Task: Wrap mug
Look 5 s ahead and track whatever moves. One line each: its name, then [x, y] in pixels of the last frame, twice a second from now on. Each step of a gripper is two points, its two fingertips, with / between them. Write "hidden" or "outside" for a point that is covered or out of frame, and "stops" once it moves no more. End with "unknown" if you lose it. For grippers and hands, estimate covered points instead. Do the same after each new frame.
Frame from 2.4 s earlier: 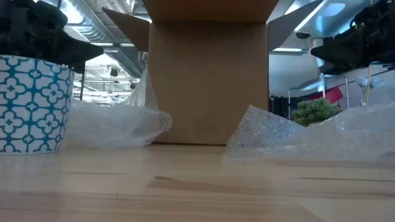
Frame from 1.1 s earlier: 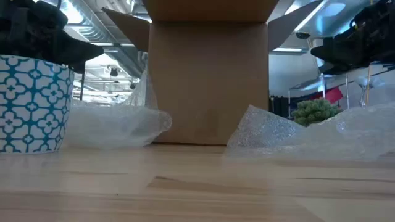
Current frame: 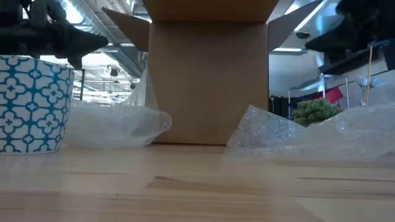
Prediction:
bubble wrap sheet: [321, 136] [321, 136] [324, 131] [316, 126] [272, 85] [256, 100] [241, 89] [239, 87] [241, 87] [244, 93] [238, 99]
left gripper: [108, 42]/[106, 39] [109, 43]/[107, 40] [108, 40]/[106, 38] [102, 25]/[100, 22] [109, 27]/[107, 24] [119, 37]/[119, 31] [127, 30]/[128, 15] [125, 28]/[127, 23] [138, 29]/[140, 24] [160, 23]/[162, 19] [166, 17]/[168, 13]
right gripper: [305, 46]/[307, 47] [311, 58]/[322, 74] [340, 109]/[361, 104] [325, 99]/[332, 99] [276, 52]/[280, 53] [275, 81]/[278, 83] [264, 74]/[267, 76] [262, 70]/[265, 73] [261, 64]/[264, 67] [275, 55]/[282, 62] [303, 78]/[319, 89]

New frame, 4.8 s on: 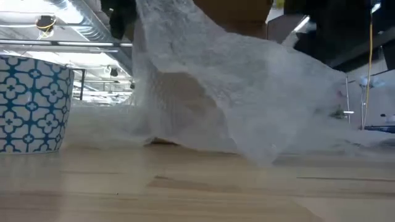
bubble wrap sheet: [241, 99] [233, 99] [284, 86] [253, 111] [247, 114] [235, 111] [226, 111] [224, 112] [252, 123] [249, 123] [242, 125]
left gripper: [165, 15]/[167, 11] [168, 19]/[170, 15] [164, 30]/[166, 26] [147, 53]/[149, 49] [158, 67]/[162, 63] [136, 46]/[141, 42] [115, 36]/[121, 33] [112, 32]/[118, 30] [172, 60]/[190, 45] [164, 55]/[176, 46] [191, 51]/[201, 46]
right gripper: [295, 49]/[309, 62] [314, 120]/[334, 129] [349, 123]/[376, 126] [358, 115]/[378, 117] [346, 110]/[354, 111] [335, 128]/[343, 134] [348, 135]/[355, 138] [359, 141]/[365, 141] [357, 138]/[363, 138] [357, 133]/[362, 134] [354, 128]/[360, 130]

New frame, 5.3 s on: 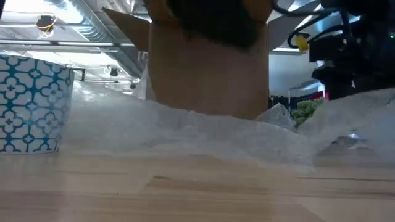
bubble wrap sheet: [235, 129] [225, 133] [214, 125] [207, 118] [205, 116] [198, 121] [183, 123] [162, 121] [154, 120] stops
left gripper: [239, 48]/[251, 46] [253, 153]/[254, 150] [257, 118]/[259, 114] [243, 80]/[245, 76] [209, 61]/[211, 59] [185, 80]/[187, 78] [156, 92]/[160, 90] [157, 85]/[161, 83] [164, 61]/[170, 58] [172, 52]/[178, 46] [187, 76]/[197, 64]
right gripper: [351, 126]/[357, 128] [343, 127]/[351, 128] [331, 111]/[345, 113] [323, 112]/[341, 114] [335, 135]/[353, 138] [360, 149]/[381, 151] [360, 149]/[381, 150] [352, 140]/[371, 142] [341, 98]/[363, 109] [346, 57]/[372, 84] [359, 60]/[381, 100]

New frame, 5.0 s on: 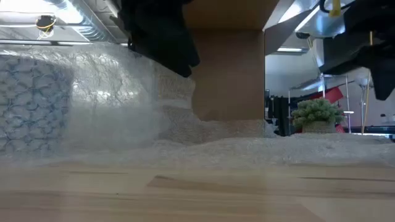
bubble wrap sheet: [154, 120] [154, 120] [155, 121] [157, 125] [159, 128] [165, 135] [175, 150] [186, 165] stops
left gripper: [187, 76]/[197, 64] [188, 76]/[198, 65] [186, 72]/[195, 61] [180, 60]/[188, 49] [173, 48]/[181, 37] [170, 40]/[178, 27] [171, 35]/[181, 20] [173, 30]/[183, 14] [174, 31]/[184, 14] [179, 40]/[189, 26] [186, 52]/[196, 40]
right gripper: [359, 60]/[381, 100] outside outside outside outside [291, 90]/[299, 94] [291, 90]/[299, 95] [290, 91]/[299, 95] [299, 58]/[318, 76] [322, 64]/[346, 85] [349, 83]/[376, 101]

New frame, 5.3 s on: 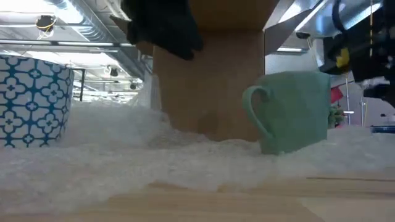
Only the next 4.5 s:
bubble wrap sheet: [188, 165] [204, 157] [222, 145] [216, 151] [216, 150] [217, 150] [218, 149] [219, 149] [219, 153] [219, 157]
left gripper: [190, 59]/[201, 49] [207, 73]/[221, 64] [211, 78]/[225, 68] [241, 53]/[254, 41] [275, 94]/[284, 85] [275, 95]/[284, 86] [276, 95]/[285, 87] [276, 96]/[285, 88] [275, 91]/[285, 82] [273, 86]/[285, 76]
right gripper: [365, 94]/[394, 111] [347, 86]/[352, 89] [295, 41]/[300, 44] [276, 74]/[281, 77] [279, 75]/[286, 79] [285, 70]/[294, 73] [290, 65]/[301, 67] [296, 59]/[309, 62] [288, 60]/[299, 63] [279, 60]/[289, 65]

